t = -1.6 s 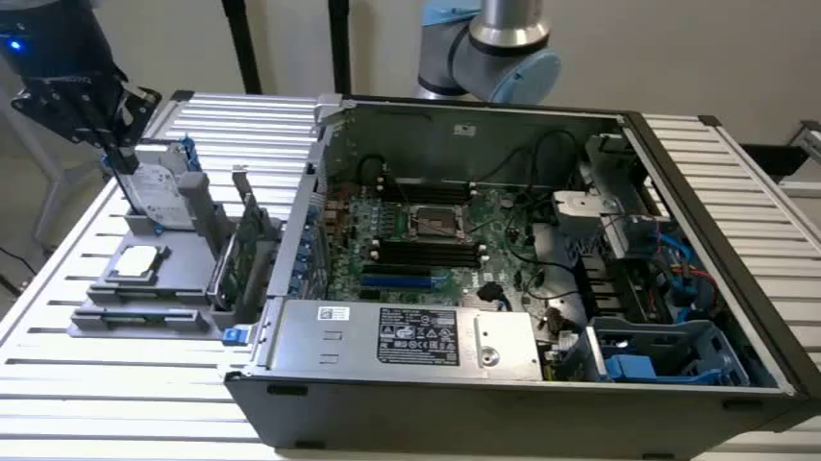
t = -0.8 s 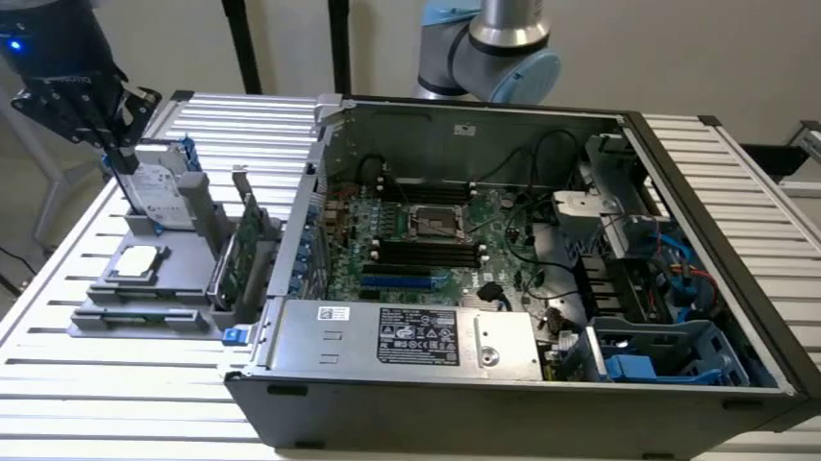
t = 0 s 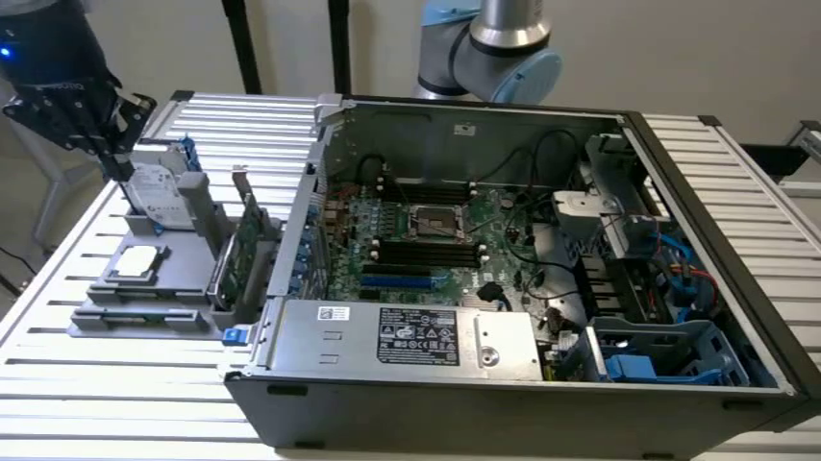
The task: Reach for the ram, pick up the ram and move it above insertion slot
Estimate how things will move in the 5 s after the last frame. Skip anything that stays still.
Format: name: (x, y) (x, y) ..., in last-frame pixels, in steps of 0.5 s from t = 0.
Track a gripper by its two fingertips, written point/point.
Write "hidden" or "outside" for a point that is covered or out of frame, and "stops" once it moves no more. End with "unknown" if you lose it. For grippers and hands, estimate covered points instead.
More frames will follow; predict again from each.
gripper: (130, 172)/(129, 172) (120, 186)/(120, 186) (110, 201)/(110, 201) (100, 217)/(99, 217) (90, 232)/(89, 232) stops

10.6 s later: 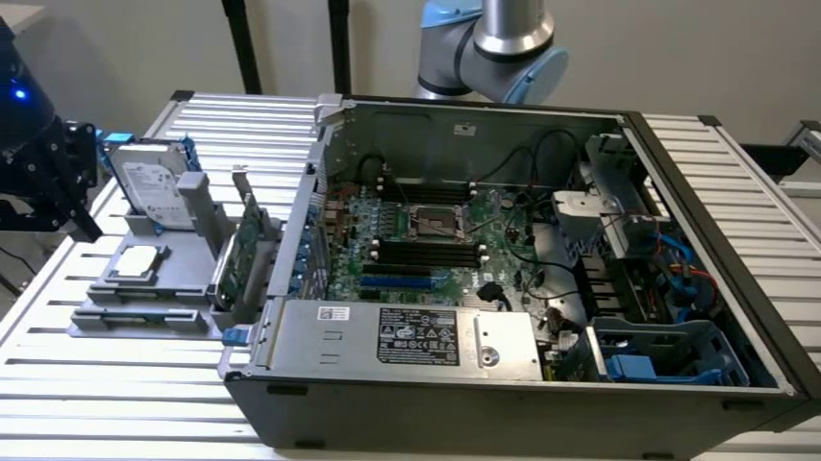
gripper: (92, 239)/(92, 239) (93, 241)/(92, 241) (93, 241)/(92, 242) (93, 241)/(92, 242) (96, 236)/(90, 248) (102, 236)/(91, 258) (106, 243)/(96, 264) (110, 249)/(100, 270) (114, 254)/(104, 276) (117, 260)/(108, 282) (120, 266)/(112, 288)

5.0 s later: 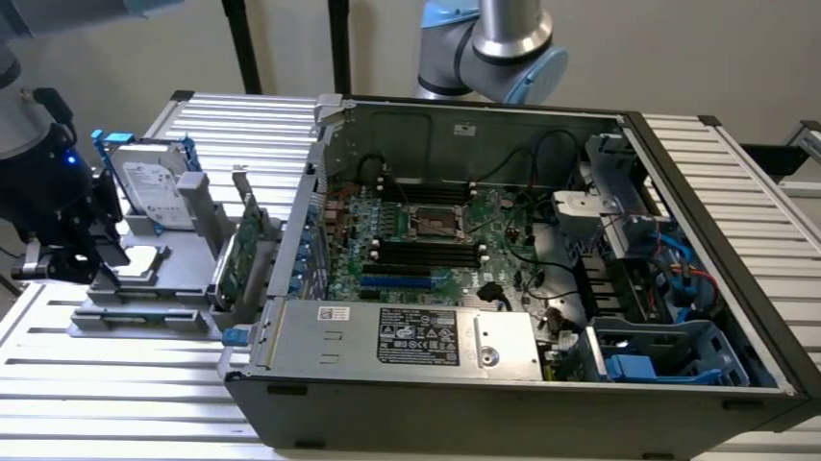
gripper: (120, 266)/(112, 288) (124, 273)/(115, 294) (126, 279)/(118, 300) (129, 285)/(121, 306) (132, 291)/(124, 312) (135, 297)/(127, 318) (138, 302)/(130, 323) (141, 306)/(133, 327) (144, 309)/(137, 330) stops

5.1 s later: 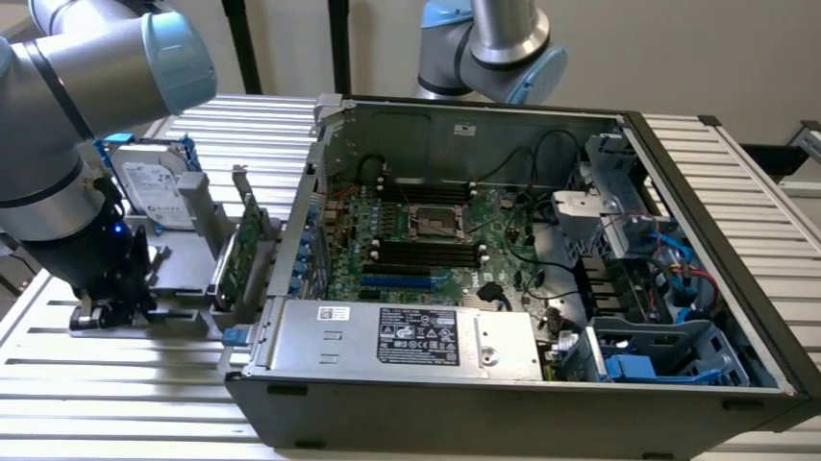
green RAM stick: (137, 316) (137, 315) (137, 315) (136, 314) (132, 306) (126, 297) (121, 286) (121, 275) (126, 264) (136, 250) (147, 236)
gripper: (149, 310)/(142, 330) (147, 318)/(145, 322) (146, 319)/(145, 321) (146, 318)/(145, 321) (143, 313)/(142, 316) (136, 303)/(134, 306) (129, 292)/(127, 295) (124, 280)/(123, 283) (134, 267)/(133, 270) (148, 254)/(147, 258) (164, 239)/(163, 242)

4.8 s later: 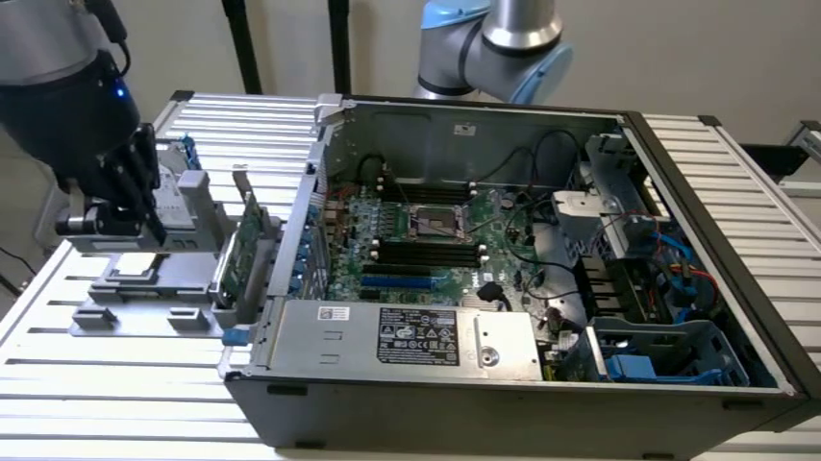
green RAM stick: (142, 242) (154, 228) (170, 214) (192, 200) (216, 195) (244, 195) (271, 195) (299, 195) (326, 192) (353, 189) (375, 187)
gripper: (158, 246)/(157, 249) (175, 229)/(174, 232) (193, 212)/(192, 215) (213, 196)/(212, 199) (239, 192)/(239, 196) (267, 193)/(267, 196) (295, 194)/(294, 197) (322, 194)/(322, 197) (349, 193)/(349, 196) (376, 191)/(376, 194) (398, 186)/(399, 189)

